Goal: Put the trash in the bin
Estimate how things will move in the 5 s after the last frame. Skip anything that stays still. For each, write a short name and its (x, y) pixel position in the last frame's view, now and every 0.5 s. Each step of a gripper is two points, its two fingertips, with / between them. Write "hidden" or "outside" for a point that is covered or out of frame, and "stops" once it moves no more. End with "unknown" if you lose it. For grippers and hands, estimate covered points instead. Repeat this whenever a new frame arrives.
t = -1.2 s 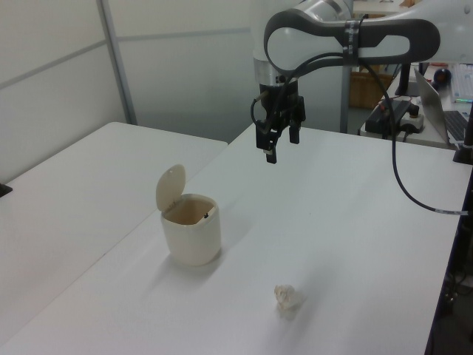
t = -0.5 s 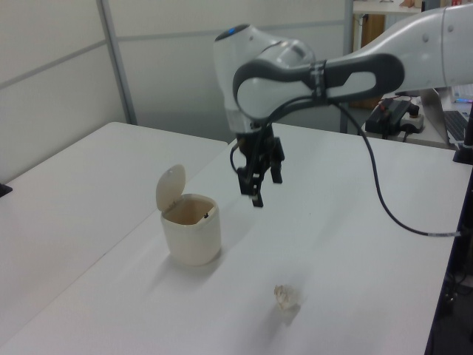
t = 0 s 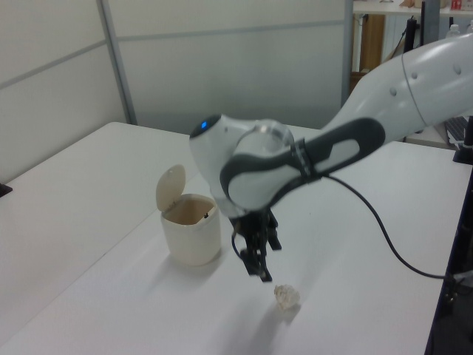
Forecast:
crumpled white paper: (286, 297) (286, 297) (287, 296) (287, 297) (246, 250) (203, 221) (190, 199) (178, 202) hidden hidden hidden
small cream lidded bin: (189, 221) (189, 221) (189, 221) (189, 221) (189, 221) (182, 218) stops
gripper: (276, 249)/(266, 278) (281, 273)/(279, 307) (285, 279)/(286, 307) (286, 286)/(286, 298) (246, 243)/(244, 248) (202, 216)/(200, 220) (199, 191)/(196, 195) (181, 190)/(177, 195) (203, 194)/(188, 210) (248, 162)/(227, 179) (273, 139)/(250, 154)

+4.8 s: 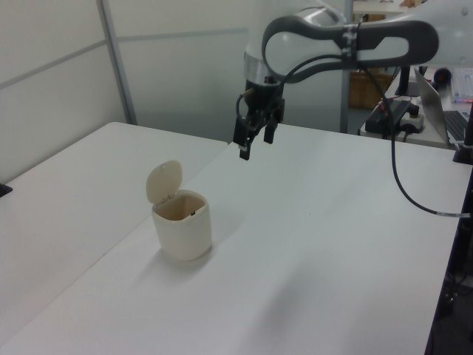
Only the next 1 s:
gripper: (266, 144)/(244, 159) (275, 139)/(252, 154) (288, 141)/(266, 157)

